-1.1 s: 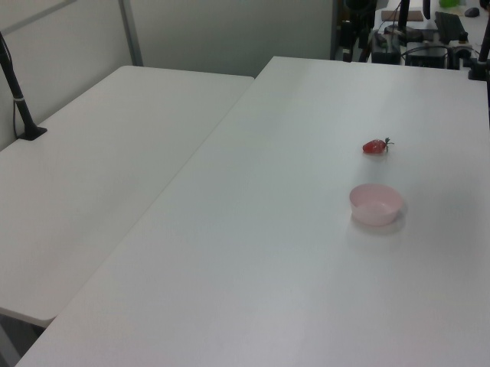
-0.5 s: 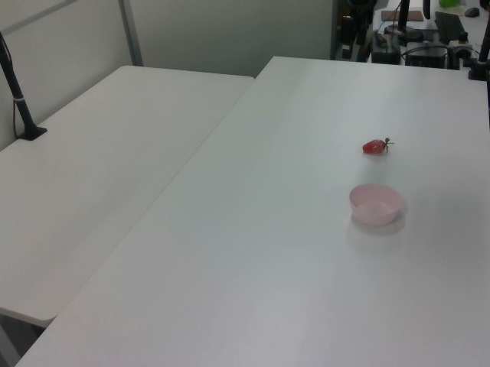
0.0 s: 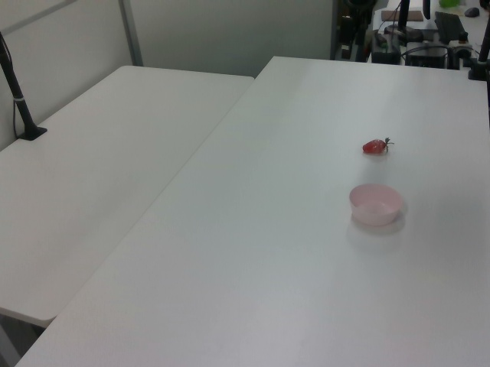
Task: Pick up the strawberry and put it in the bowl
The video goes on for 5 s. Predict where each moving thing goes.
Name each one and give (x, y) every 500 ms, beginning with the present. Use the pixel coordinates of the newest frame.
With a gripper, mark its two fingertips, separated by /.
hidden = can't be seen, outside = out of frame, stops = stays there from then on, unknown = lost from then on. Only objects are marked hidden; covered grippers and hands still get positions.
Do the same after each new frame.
red strawberry: (375, 147) (375, 147) (375, 147) (375, 147) (375, 147) (375, 147) (375, 147) (375, 147) (372, 129) (367, 114) (365, 152)
gripper: (359, 46)/(347, 59) (358, 47)/(346, 60) (358, 47)/(346, 59) (365, 50)/(354, 63) (370, 72)/(363, 88) (371, 102)/(370, 121) (371, 128)/(375, 144) (373, 144)/(378, 157) (375, 142)/(378, 150) (364, 103)/(367, 111) (365, 151)/(368, 161)

